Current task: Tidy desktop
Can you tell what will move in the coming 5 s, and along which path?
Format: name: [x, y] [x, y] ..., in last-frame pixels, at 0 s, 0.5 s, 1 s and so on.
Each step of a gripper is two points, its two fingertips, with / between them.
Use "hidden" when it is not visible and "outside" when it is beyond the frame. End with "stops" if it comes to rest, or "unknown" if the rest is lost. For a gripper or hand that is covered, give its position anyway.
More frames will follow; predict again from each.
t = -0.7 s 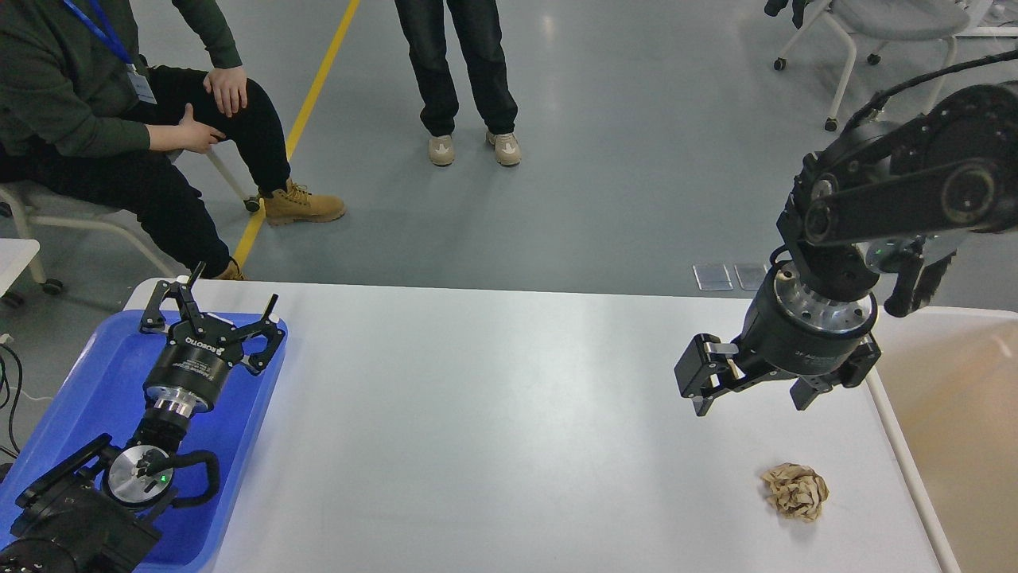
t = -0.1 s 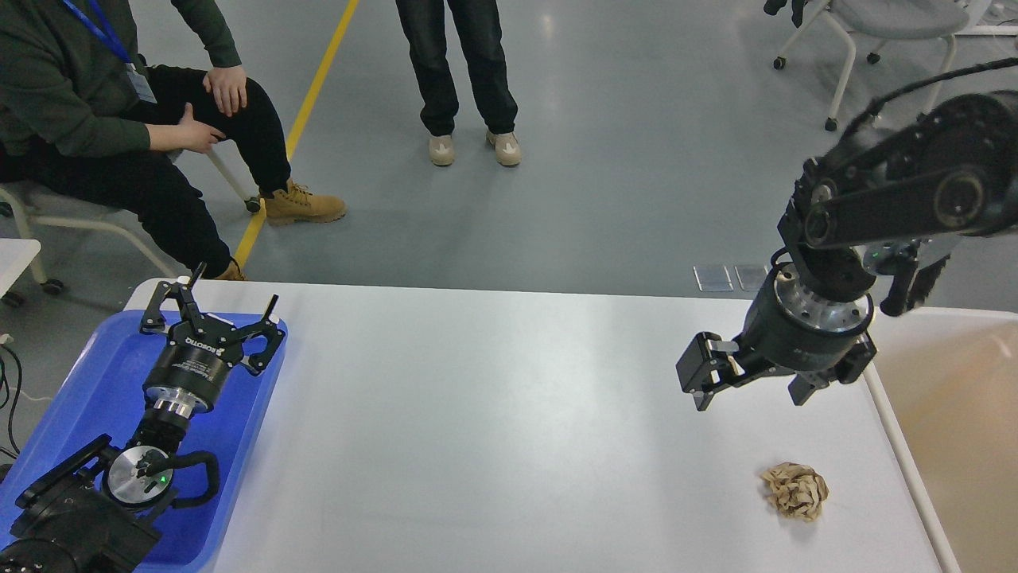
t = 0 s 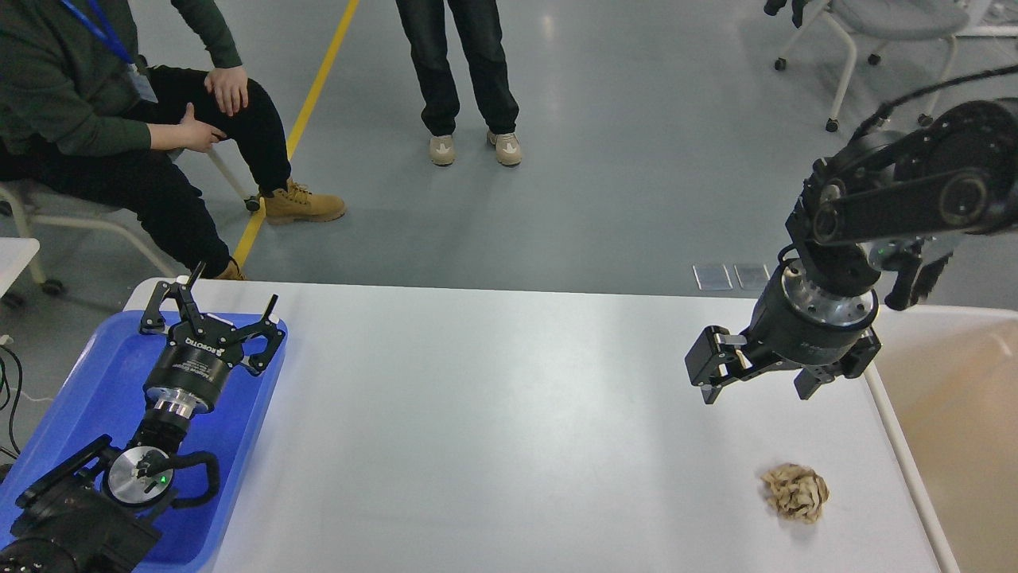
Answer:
crumpled brown paper ball: [795, 490] [795, 490] [795, 490] [795, 490] [795, 491] [794, 493] [786, 493] [786, 484] [832, 436] [917, 344] [980, 272]
robot's right gripper: [701, 381]/[784, 382] [762, 371]/[835, 376] [794, 424]/[864, 428] [787, 450]/[855, 456] [766, 464]/[831, 470] [754, 476]/[815, 482] [770, 485]/[773, 485] [779, 480]/[779, 480] [826, 427]/[826, 427] [925, 314]/[925, 314] [1007, 250]/[1007, 250]

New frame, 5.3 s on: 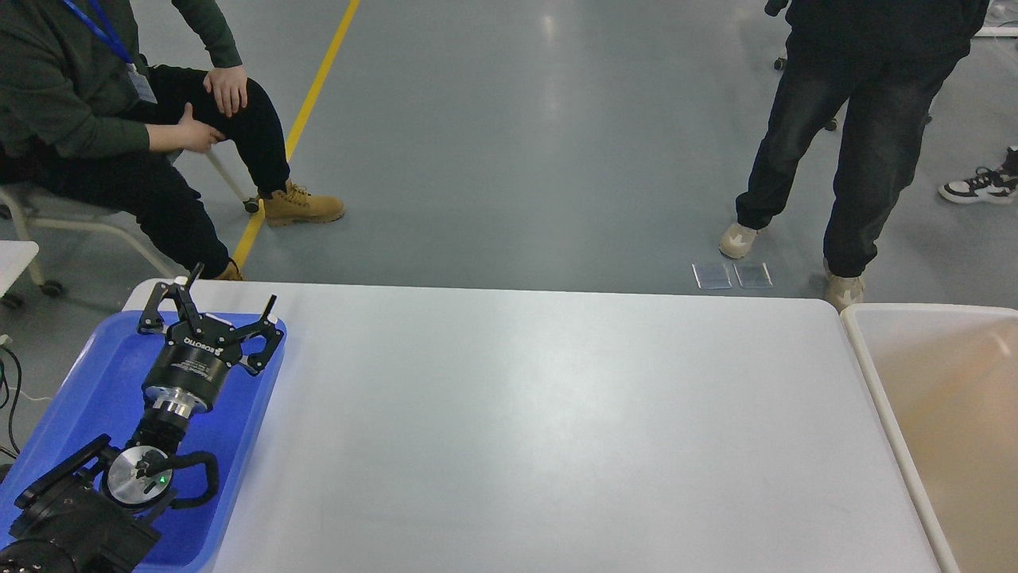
crumpled brown paper ball: hidden hidden [1015, 304] [966, 386] [974, 422] hidden hidden hidden hidden hidden hidden
robot's right gripper: outside outside outside [982, 395]/[982, 395] [1003, 402]/[988, 464] [1004, 384]/[990, 446] [988, 297]/[975, 359] [903, 203]/[868, 261] [765, 191]/[722, 240] [729, 233]/[684, 277] [741, 267]/[693, 305]

